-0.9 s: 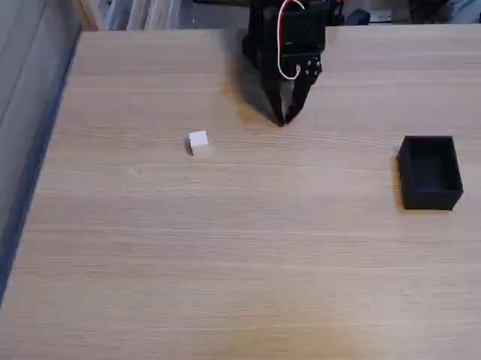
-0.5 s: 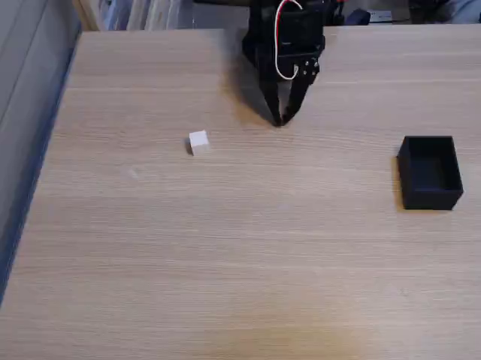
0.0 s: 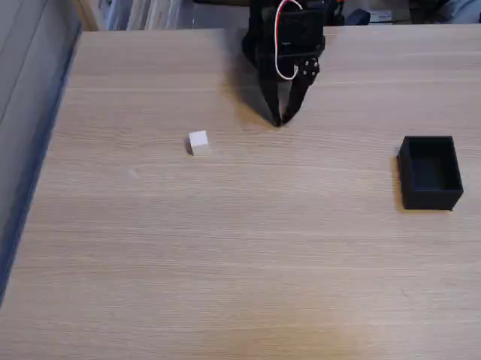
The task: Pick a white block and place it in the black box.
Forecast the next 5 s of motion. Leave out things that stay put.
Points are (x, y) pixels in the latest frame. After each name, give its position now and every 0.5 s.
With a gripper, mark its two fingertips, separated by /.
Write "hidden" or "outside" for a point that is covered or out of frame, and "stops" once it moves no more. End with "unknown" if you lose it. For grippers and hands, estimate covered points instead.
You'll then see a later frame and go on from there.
white block: (199, 142) (199, 142) (199, 142) (199, 142) (199, 142) (199, 142) (199, 142) (199, 142) (200, 142) (201, 137) (256, 135)
gripper: (282, 122)/(282, 122) (280, 122)/(280, 122) (280, 122)/(280, 122) (278, 123)/(278, 123) (271, 120)/(271, 120) (219, 125)/(230, 127) (195, 121)/(223, 128) (189, 135)/(218, 141) (182, 147)/(212, 153) (185, 145)/(197, 147) (239, 138)/(252, 138)

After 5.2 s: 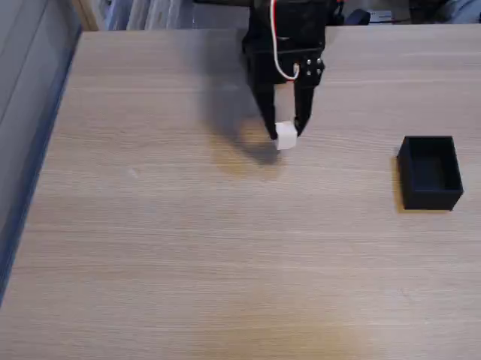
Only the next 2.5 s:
white block: (286, 135) (390, 140) (428, 135) (436, 143) (434, 158) (422, 163)
gripper: (277, 140)/(290, 139) (380, 148)/(391, 143) (423, 138)/(434, 130) (435, 153)/(446, 146) (429, 165)/(458, 151) (373, 122)/(373, 122)

